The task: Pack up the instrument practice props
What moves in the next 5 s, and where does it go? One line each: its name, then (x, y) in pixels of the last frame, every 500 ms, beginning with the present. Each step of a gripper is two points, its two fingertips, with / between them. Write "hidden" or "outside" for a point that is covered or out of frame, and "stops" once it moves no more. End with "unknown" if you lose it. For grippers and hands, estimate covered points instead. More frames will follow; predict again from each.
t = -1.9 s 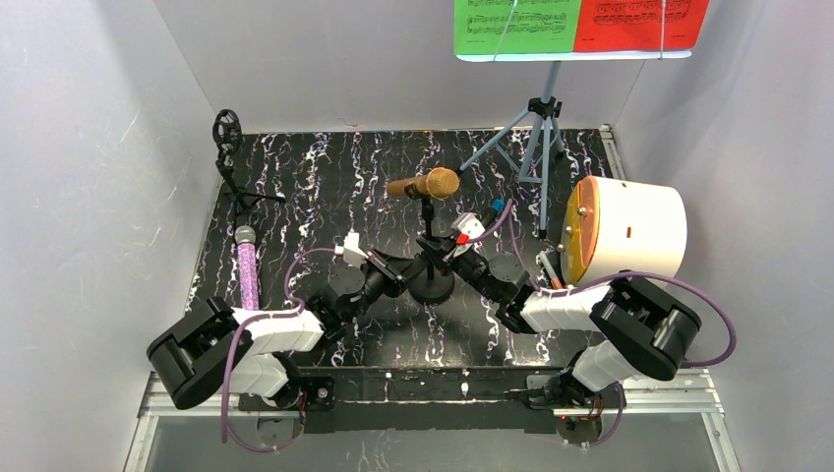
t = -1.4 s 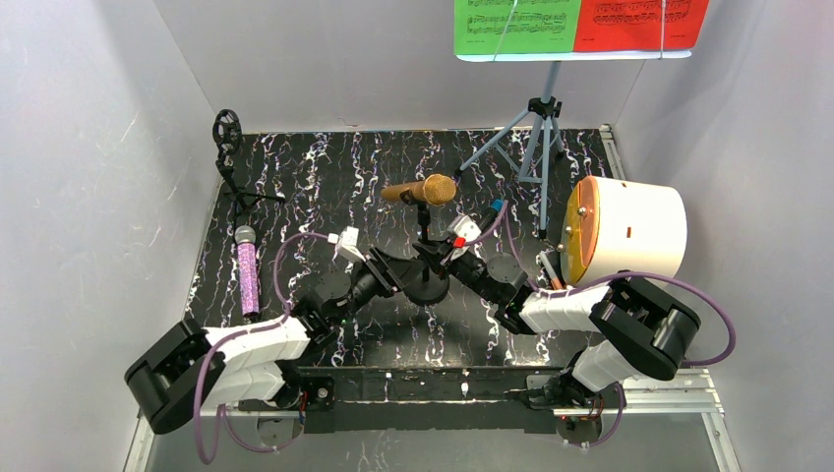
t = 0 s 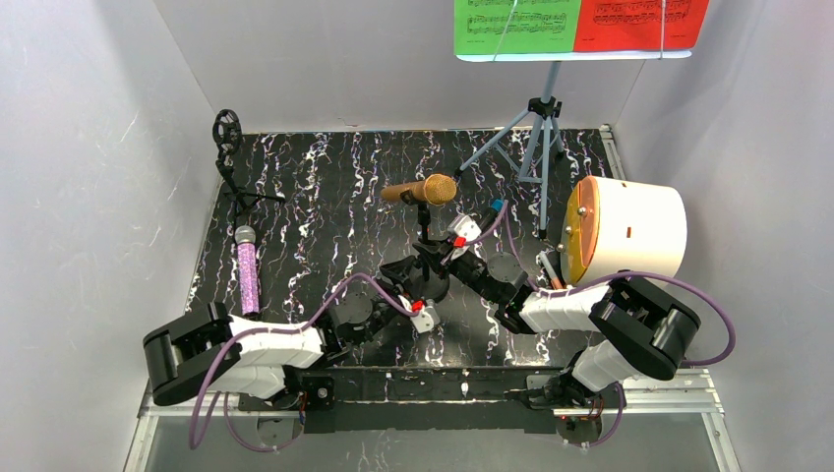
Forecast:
robot's left gripper: (417, 260)/(425, 275) (422, 262)/(423, 264) (421, 262)/(423, 262) (420, 257)/(420, 256) (414, 257)/(417, 251) (388, 236)/(412, 240) (403, 259)/(421, 284) (420, 260)/(429, 277) (421, 261)/(422, 263) stops

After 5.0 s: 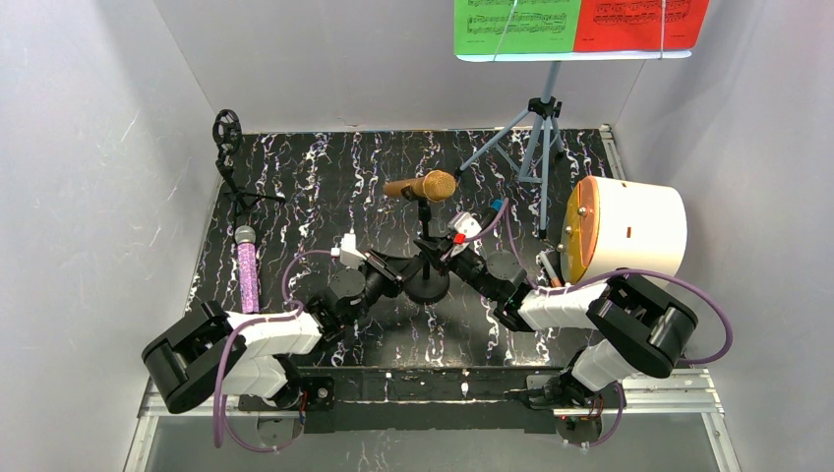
robot's left gripper: (423, 259)/(423, 258) (412, 262)/(417, 254) (398, 255)/(418, 265) (409, 266)/(424, 290) (414, 262)/(423, 277) (417, 262)/(422, 267) (419, 261)/(420, 261) (413, 260)/(419, 259) (405, 212)/(420, 217) (417, 207)/(422, 209) (423, 212)/(429, 216)

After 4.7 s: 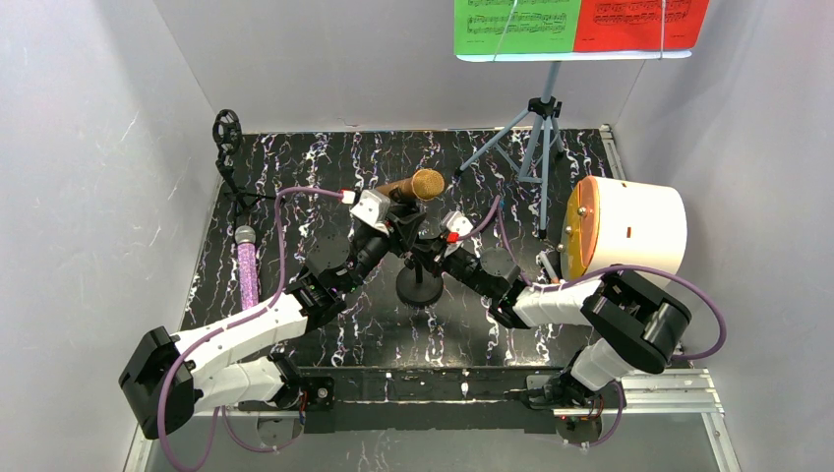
gold microphone: (409, 188) (415, 196) (415, 199) (413, 200) (409, 201) (414, 224) (414, 233) stops
black round-base microphone stand: (417, 254) (417, 258) (416, 260) (415, 261) (414, 261) (414, 269) (414, 273) stops
robot's left gripper: (419, 208)/(424, 211) (424, 214)/(430, 218) (419, 218)/(425, 222) (424, 213)/(429, 218) (417, 219)/(423, 224) (422, 232)/(427, 236) (418, 246)/(423, 250) (414, 247)/(422, 253) (404, 250)/(420, 261) stops
robot's right gripper: (406, 241)/(408, 237) (408, 249)/(423, 232) (416, 260)/(435, 240) (417, 267)/(433, 249) (414, 276)/(427, 259) (412, 272)/(422, 259) (411, 268)/(414, 264) (412, 268)/(423, 249) (421, 266)/(442, 236) (412, 233)/(435, 204) (410, 243)/(429, 227)

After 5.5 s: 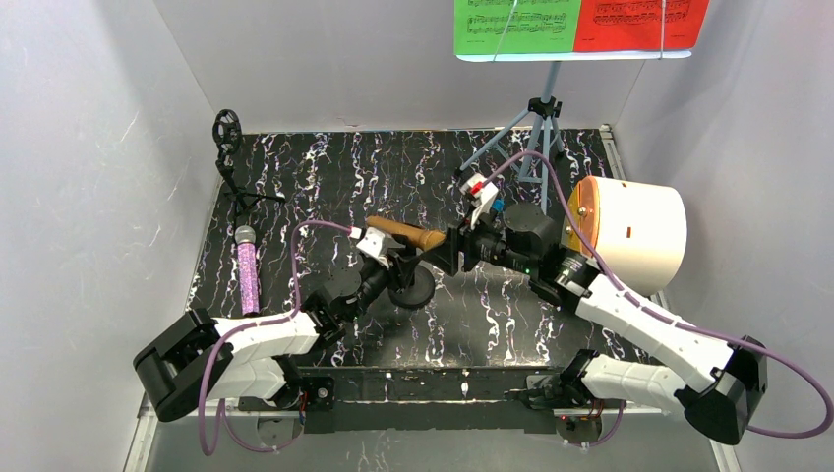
gold microphone: (408, 235) (405, 235) (404, 236) (404, 235) (405, 232) (408, 229) (429, 240) (449, 256) (450, 258) (445, 265) (438, 271)
black round-base microphone stand: (410, 274) (404, 271) (401, 269) (400, 267) (400, 265) (396, 259) (375, 246) (361, 239) stops
robot's left gripper: (412, 250)/(418, 253) (403, 246)/(409, 248) (398, 244)/(405, 247) (399, 244)/(406, 247) (398, 241)/(405, 244) (393, 232)/(400, 234) (374, 221)/(381, 221) (353, 214)/(360, 213) (340, 219)/(366, 218) (344, 223)/(372, 244) (384, 240)/(395, 278)
robot's right gripper: (422, 254)/(436, 241) (424, 271)/(437, 259) (414, 261)/(437, 242) (402, 255)/(419, 237) (408, 256)/(419, 243) (412, 252)/(422, 238) (429, 259)/(440, 244) (453, 284)/(463, 270) (453, 285)/(463, 271) (449, 291)/(458, 278) (441, 300)/(449, 287)

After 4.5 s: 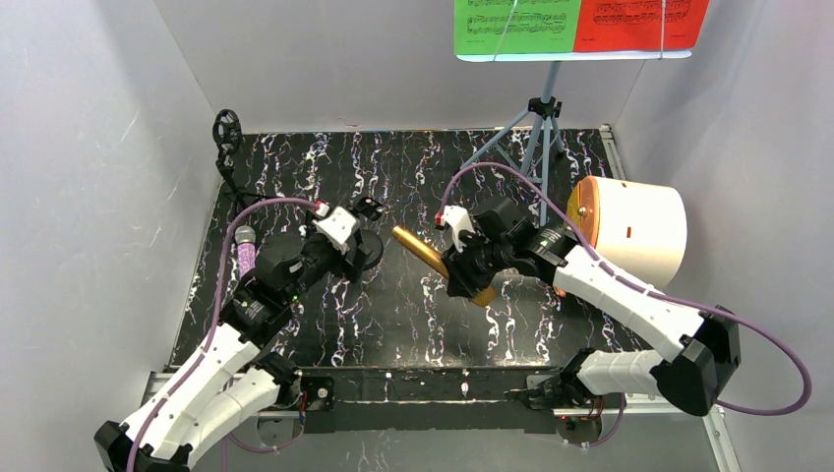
gold microphone: (444, 266) (437, 271) (431, 275) (432, 276) (434, 273) (397, 225) (359, 177) (331, 202) (303, 231) (279, 256) (279, 256)
robot's left gripper: (346, 224)/(374, 246) (387, 242)/(397, 281) (421, 255)/(418, 294) (430, 266)/(426, 288) (429, 273)/(427, 284) (413, 252)/(415, 264) (351, 185)/(362, 191) (282, 210)/(293, 209) (276, 253)/(286, 252) (275, 260)/(285, 258) (269, 259)/(292, 254)
robot's right gripper: (448, 292)/(458, 278) (441, 300)/(449, 287) (438, 302)/(445, 289) (437, 303)/(444, 291) (438, 296)/(445, 283) (459, 270)/(483, 236) (482, 255)/(516, 228) (490, 252)/(525, 227) stops

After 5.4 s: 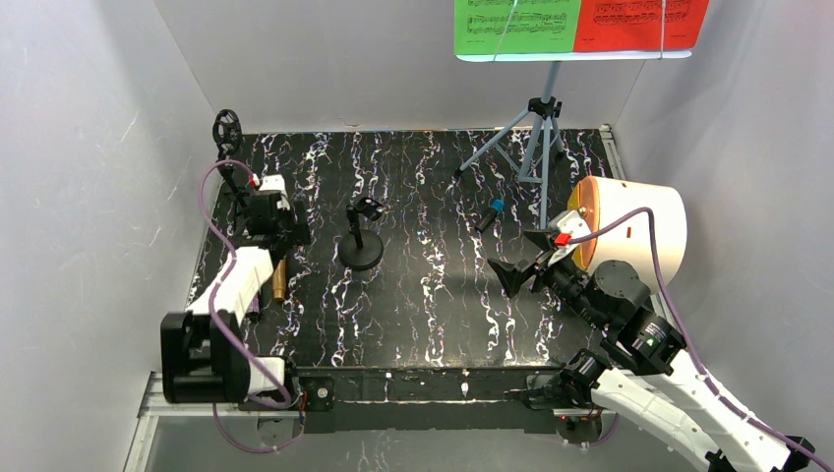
black round-base microphone stand: (361, 237) (361, 237) (361, 237) (361, 237) (362, 237) (349, 225) (291, 215) (225, 242) (210, 263) (207, 271) (208, 274)
robot's left gripper: (273, 239)/(302, 232) (315, 238)/(341, 244) (342, 222)/(362, 237) (356, 229)/(370, 243) (366, 229)/(369, 231) (358, 224)/(361, 226) (292, 200)/(296, 200) (203, 237)/(206, 234) (197, 260)/(200, 257) (194, 265)/(197, 262) (200, 271)/(203, 268)
robot's right gripper: (489, 257)/(523, 231) (488, 258)/(522, 232) (487, 261)/(520, 235) (486, 261)/(520, 235) (484, 262)/(517, 236) (481, 263)/(514, 237) (483, 264)/(515, 237) (477, 271)/(507, 242) stops

